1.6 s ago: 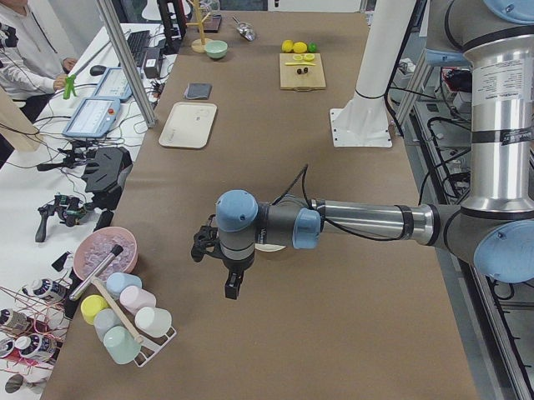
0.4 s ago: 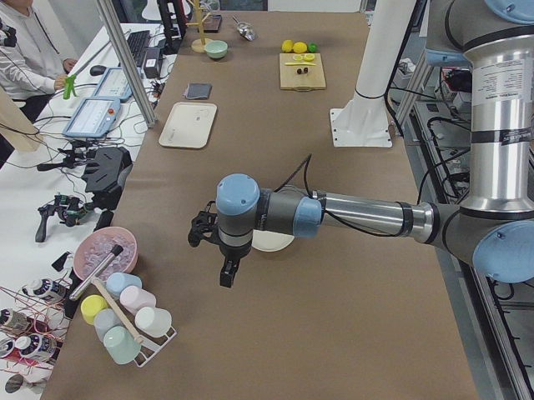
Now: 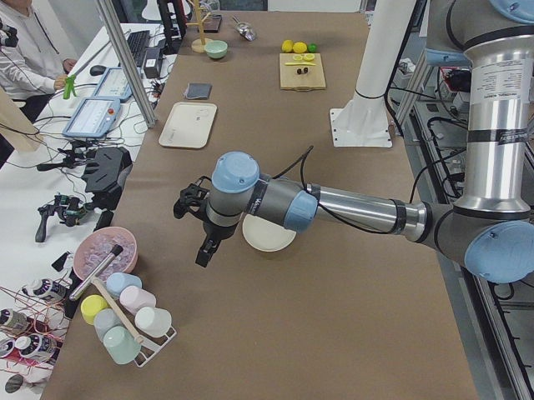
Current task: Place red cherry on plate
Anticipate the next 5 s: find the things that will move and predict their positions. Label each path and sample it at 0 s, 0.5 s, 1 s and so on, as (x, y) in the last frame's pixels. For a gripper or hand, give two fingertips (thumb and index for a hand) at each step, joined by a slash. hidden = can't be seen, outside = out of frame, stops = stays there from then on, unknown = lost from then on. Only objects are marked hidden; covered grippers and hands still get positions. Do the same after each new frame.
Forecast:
cream round plate: (270, 231) (270, 231) (270, 231) (270, 231) (270, 228) (270, 226) (270, 225) (270, 225) (269, 207) (267, 183) (270, 152)
robot's left gripper: (204, 263)/(220, 237) (199, 260)/(216, 235) (198, 251)/(217, 227) (214, 248)/(229, 224) (232, 253)/(244, 229) (247, 259)/(256, 236) (258, 259)/(264, 242) (265, 256)/(268, 247) (266, 247)/(266, 246) (261, 207)/(261, 206) (264, 161)/(264, 160)
robot's right gripper: outside outside outside (264, 18)/(265, 12) (265, 30)/(265, 24) stops

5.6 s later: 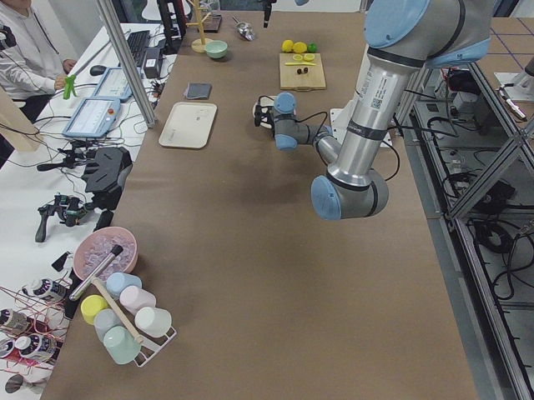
robot's left gripper: (273, 131)/(273, 130) (273, 130)/(273, 129) (275, 132)/(275, 126) (264, 134)/(265, 115) (240, 160)/(244, 138) (218, 207)/(229, 182) (197, 261)/(215, 234) (199, 274)/(217, 246) (209, 282)/(226, 253) (212, 280)/(228, 251) (219, 278)/(233, 248)
robot's right gripper: (266, 30)/(266, 24) (266, 30)/(266, 24) (266, 30)/(266, 24) (265, 31)/(266, 26) (266, 43)/(269, 38) (272, 60)/(276, 51) (282, 70)/(284, 60) (290, 69)/(290, 60) (293, 74)/(293, 65) (296, 76)/(296, 68) (299, 77)/(299, 70)

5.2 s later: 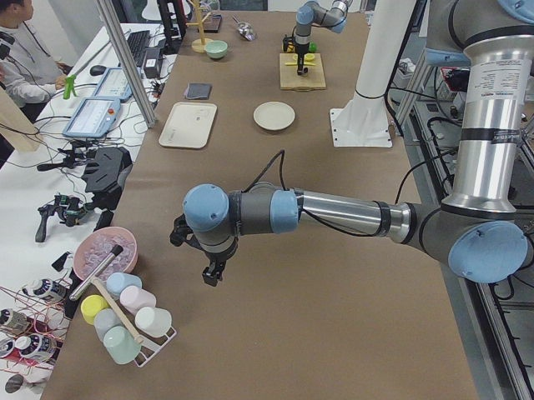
dark red cherry: (300, 71) (300, 71) (297, 74) (294, 79) (287, 90) (276, 107) (269, 119) stops
dark red cherry: (305, 70) (305, 70) (304, 74) (301, 79) (295, 90) (284, 108) (277, 120) stops
robot's left gripper: (219, 278)/(234, 248) (221, 281)/(236, 252) (224, 283)/(239, 254) (224, 284)/(239, 255) (224, 284)/(239, 255) (224, 284)/(239, 255) (225, 285)/(239, 255) (226, 289)/(240, 259) (229, 301)/(237, 269) (229, 273)/(235, 245) (230, 268)/(237, 241)
robot's right gripper: (299, 77)/(299, 72) (299, 76)/(299, 73) (299, 74)/(299, 72) (295, 81)/(295, 78) (287, 96)/(288, 93) (274, 114)/(276, 111) (268, 122)/(271, 116) (263, 116)/(269, 106) (258, 90)/(262, 80) (250, 55)/(252, 45) (261, 19)/(259, 9)

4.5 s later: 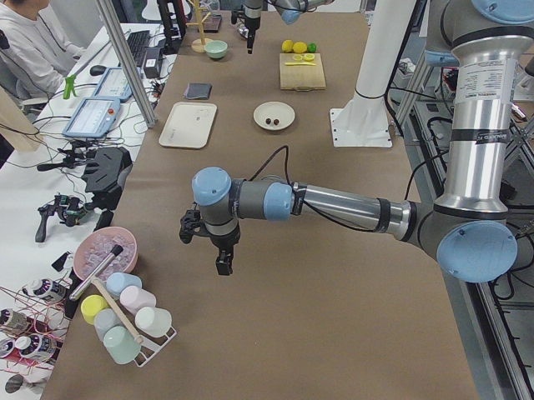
green-handled reacher tool: (81, 71) (81, 71) (81, 71) (81, 71) (81, 70) (82, 69) (81, 68) (80, 67) (70, 56) (73, 49) (76, 43)
hand on the left: outside outside outside (68, 84)/(70, 89) (69, 84)/(71, 89) (70, 85)/(72, 90) (69, 84)/(70, 89) (67, 82)/(67, 87) (53, 67)/(55, 73) (60, 62)/(61, 67) (67, 57)/(68, 62)
hand on the right: outside outside outside outside outside outside outside (80, 53)/(85, 50) (76, 51)/(81, 54) (82, 41)/(89, 43) (89, 31)/(97, 32)
robot's right gripper: (250, 56)/(252, 46) (261, 19)/(259, 9) (280, 4)/outside (282, 3)/outside (277, 5)/outside stops

